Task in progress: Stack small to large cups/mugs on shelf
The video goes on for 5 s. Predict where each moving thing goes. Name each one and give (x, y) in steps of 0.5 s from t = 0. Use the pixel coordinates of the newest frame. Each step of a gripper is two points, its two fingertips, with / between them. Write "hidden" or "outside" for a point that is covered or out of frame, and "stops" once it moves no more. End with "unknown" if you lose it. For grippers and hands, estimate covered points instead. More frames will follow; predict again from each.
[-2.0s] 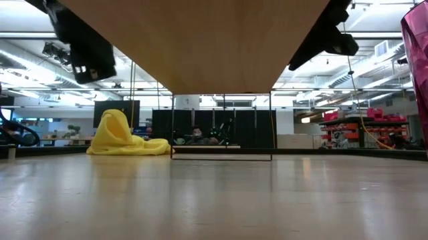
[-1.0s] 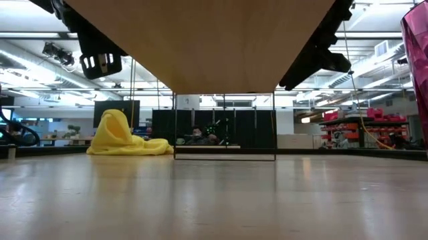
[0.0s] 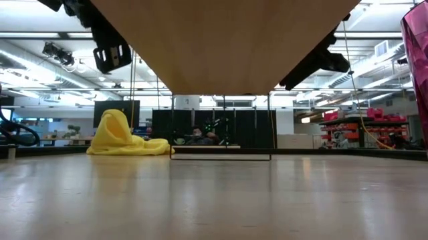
robot's left gripper: (147, 46)/(147, 36) (116, 55)/(116, 48) (101, 68)/(101, 62) (102, 68)/(103, 62) (104, 67)/(104, 62) (107, 68)/(107, 64) (109, 68)/(109, 64) stops
robot's right gripper: (282, 86)/(288, 90) (296, 34)/(301, 40) outside outside outside outside outside outside outside outside outside

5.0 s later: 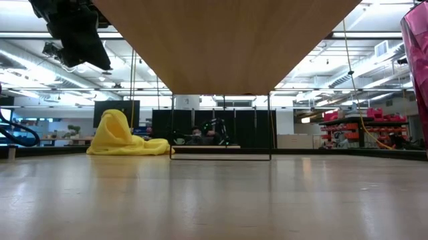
pink translucent cup: (424, 79) (423, 77) (424, 58) (427, 23) hidden hidden hidden hidden hidden hidden hidden
robot's left gripper: (110, 68)/(110, 65) (110, 68)/(111, 66) (111, 69)/(111, 66) (111, 68)/(111, 66) (113, 68)/(113, 67) (113, 68)/(113, 67) (113, 68)/(113, 67) (113, 68)/(113, 67) (114, 68)/(114, 67) (114, 68)/(114, 67) outside

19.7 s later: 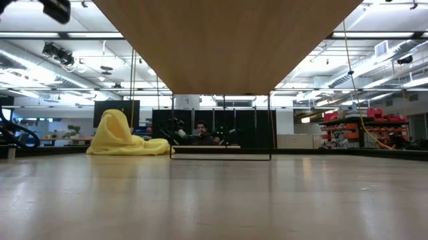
robot's left gripper: outside outside (68, 8)/(65, 6) (73, 37)/(70, 35) (73, 56)/(70, 55) (76, 49)/(74, 48) stops
robot's right gripper: outside outside outside (378, 25)/(376, 26) (354, 39)/(353, 40) stops

